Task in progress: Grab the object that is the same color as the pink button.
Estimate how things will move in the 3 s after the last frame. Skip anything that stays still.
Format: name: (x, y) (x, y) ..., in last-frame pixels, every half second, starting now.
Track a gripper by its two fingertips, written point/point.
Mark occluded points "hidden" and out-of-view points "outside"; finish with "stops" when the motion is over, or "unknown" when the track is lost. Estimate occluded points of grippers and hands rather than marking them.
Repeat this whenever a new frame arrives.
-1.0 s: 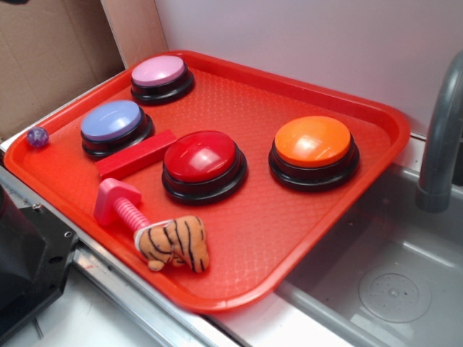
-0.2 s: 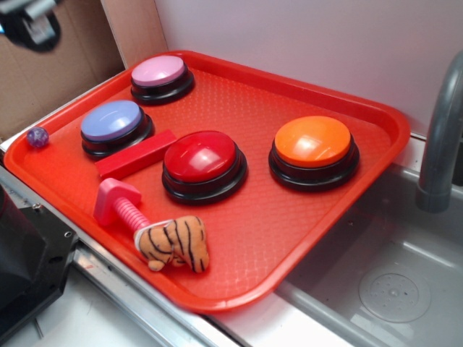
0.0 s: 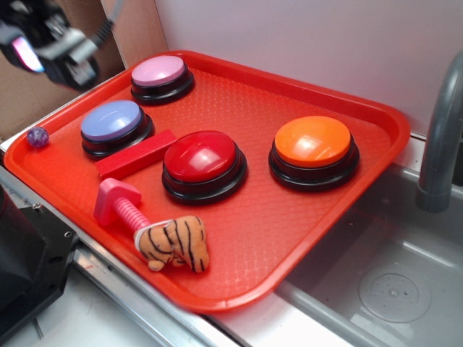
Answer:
pink plastic toy bolt: (122, 207) (122, 207) (122, 207) (113, 212) (109, 210) (100, 184) (94, 96)
robot's right gripper: (49, 68)/(87, 80) (103, 144)/(144, 158) (107, 187)/(149, 205) (111, 201)/(147, 214) (118, 203)/(140, 210) (113, 179)/(132, 186) (109, 82)/(127, 87)

